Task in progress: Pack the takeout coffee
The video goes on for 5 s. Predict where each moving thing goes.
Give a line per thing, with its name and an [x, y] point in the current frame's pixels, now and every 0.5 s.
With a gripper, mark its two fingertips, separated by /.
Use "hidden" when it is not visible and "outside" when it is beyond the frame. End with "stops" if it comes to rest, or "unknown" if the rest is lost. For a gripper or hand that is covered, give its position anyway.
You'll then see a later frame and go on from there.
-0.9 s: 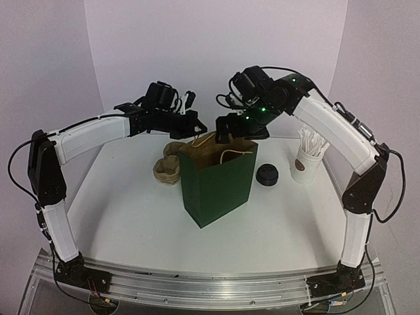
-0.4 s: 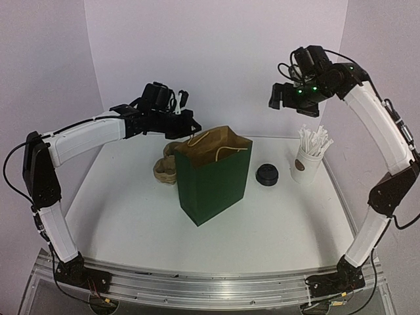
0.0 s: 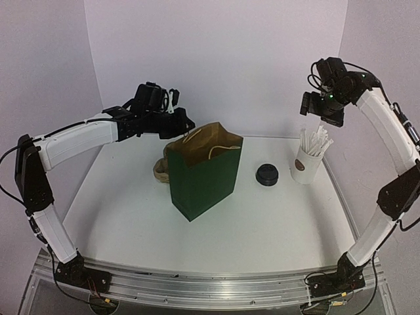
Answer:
white wrapped straw: [306, 151] [306, 151] [306, 151] [306, 151] [306, 151] [306, 151] [306, 151] [306, 151] [308, 123] [310, 94] [289, 86]
robot's left gripper: [192, 126]/[193, 126] [186, 121]/[198, 116] [181, 116]/[194, 111] [181, 114]/[194, 109] [181, 113]/[194, 109] [183, 114]/[196, 109] [184, 116]/[197, 112] [185, 116]/[197, 112] [189, 111]/[201, 106] [187, 110]/[199, 106] [178, 110]/[190, 106]
robot's right gripper: [302, 112]/[327, 120] [311, 119]/[324, 123] [304, 130]/[310, 132] [306, 130]/[312, 131] [307, 137]/[312, 138] [308, 133]/[309, 133] [306, 135]/[309, 135] [307, 135]/[307, 135] [318, 107]/[318, 107] [330, 66]/[330, 66] [305, 57]/[305, 57]

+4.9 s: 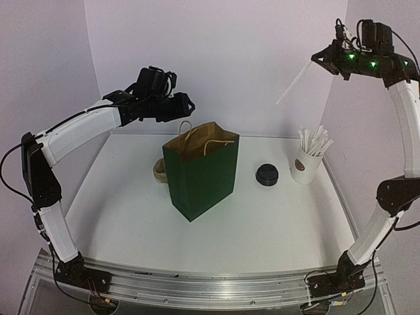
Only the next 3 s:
white wrapped straw: [294, 82] [267, 102] [239, 122] [218, 144] hidden hidden hidden
robot's left gripper: [180, 111]/[193, 107] [163, 99]/[176, 93] [154, 101]/[167, 95] [154, 101]/[167, 95] [155, 105]/[168, 99] [152, 107]/[165, 101] [135, 114]/[147, 108]
robot's right gripper: [312, 58]/[312, 58] [267, 58]/[267, 58] [240, 91]/[240, 91] [224, 120]/[224, 120] [216, 127]/[232, 128] [267, 99]/[287, 104] [278, 117]/[302, 124]

